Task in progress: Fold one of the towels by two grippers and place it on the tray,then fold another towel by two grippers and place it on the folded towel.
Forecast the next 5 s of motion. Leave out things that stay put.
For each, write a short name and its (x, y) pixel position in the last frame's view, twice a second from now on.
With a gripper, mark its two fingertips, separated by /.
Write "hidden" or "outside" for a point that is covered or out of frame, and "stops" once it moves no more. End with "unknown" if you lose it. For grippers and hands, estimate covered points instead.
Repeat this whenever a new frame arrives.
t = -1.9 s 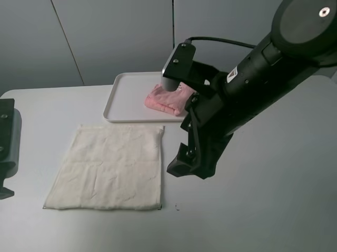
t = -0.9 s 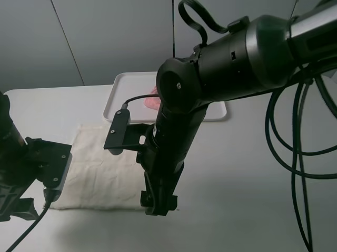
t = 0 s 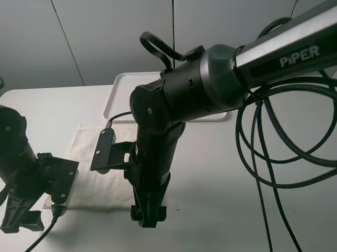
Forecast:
cream towel: (108, 168) (108, 168) (108, 168) (109, 168) (109, 169) (110, 170) (110, 172) (111, 170) (114, 158) (118, 150) (118, 148)
left gripper: (42, 229)/(53, 192) (42, 229)/(53, 192) (42, 229)/(53, 192) (42, 229)/(53, 192) (43, 227)/(53, 193) (48, 218)/(53, 198) (52, 208)/(54, 204) (50, 198)/(51, 195) (60, 169)/(61, 166) (69, 147)/(70, 144) (70, 140)/(71, 137)
right gripper: (149, 220)/(153, 182) (148, 226)/(152, 186) (154, 223)/(156, 186) (155, 218)/(157, 190) (154, 206)/(155, 201) (155, 204)/(155, 201) (154, 203)/(155, 200) (156, 194)/(157, 192) (161, 173)/(162, 171) (163, 156)/(164, 154) (162, 145)/(163, 142)

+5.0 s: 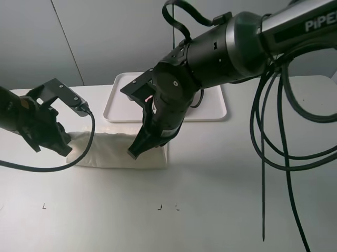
cream towel: (117, 149) (120, 142) stops
left gripper: (70, 141)/(71, 138) (75, 127)/(75, 124) (73, 123)/(69, 109) (61, 132)/(71, 126) (48, 140)/(72, 142) (46, 144)/(73, 147) (47, 146)/(74, 149) stops
right gripper: (162, 145)/(163, 143) (158, 139)/(159, 137) (143, 140)/(189, 114) (146, 140)/(187, 120) (149, 139)/(186, 126) (150, 138)/(186, 126) (151, 138)/(186, 124) (147, 139)/(182, 126) (138, 134)/(174, 129) (142, 130)/(177, 131) (140, 141)/(175, 144)

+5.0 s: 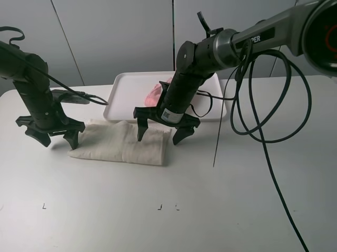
cream towel: (121, 142) (120, 143) (120, 143) (119, 138) (116, 135) (110, 137) (104, 140) (99, 142) stops
right gripper: (140, 141)/(175, 144) (148, 144)/(167, 145) (156, 146)/(160, 145) (153, 134)/(157, 133) (147, 125)/(151, 124) (126, 124)/(131, 124) (106, 123)/(111, 125) (91, 124)/(96, 127) (86, 128)/(91, 131) stops

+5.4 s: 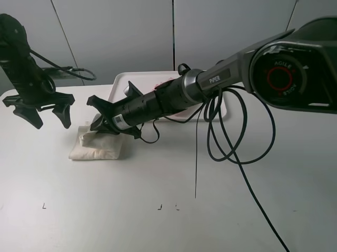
cream towel: (97, 143) (96, 143) (97, 140) (98, 137) (96, 136) (95, 135) (93, 133) (119, 102) (150, 77) (153, 70) (147, 55)
left gripper: (39, 128)/(68, 128) (43, 117)/(70, 116) (45, 117)/(72, 115) (48, 117)/(74, 115) (49, 116)/(76, 114) (51, 116)/(77, 114) stops
right gripper: (90, 129)/(95, 132) (88, 134)/(94, 138) (94, 127)/(108, 132) (100, 120)/(123, 127) (103, 122)/(120, 128) (104, 127)/(113, 131) (105, 129)/(107, 132) (128, 89)/(129, 92) (158, 63)/(159, 66) (160, 55)/(162, 58) (153, 37)/(156, 40)

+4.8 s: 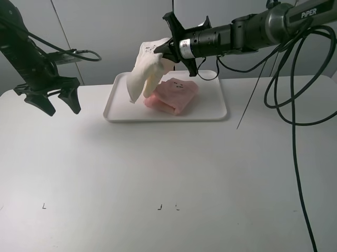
cream towel: (148, 68) (145, 38) (157, 65) (166, 86) stops
left gripper: (52, 116)/(78, 114) (52, 116)/(78, 114) (50, 118)/(76, 116) (50, 119)/(75, 117) (47, 110)/(73, 109) (28, 97)/(53, 96) (0, 110)/(18, 108) outside outside outside outside
right gripper: (154, 51)/(157, 54) (153, 20)/(156, 23) (165, 54)/(170, 58) (178, 86)/(188, 92) (176, 68)/(204, 80) (208, 63)/(245, 64) (247, 92)/(293, 87) outside outside outside outside

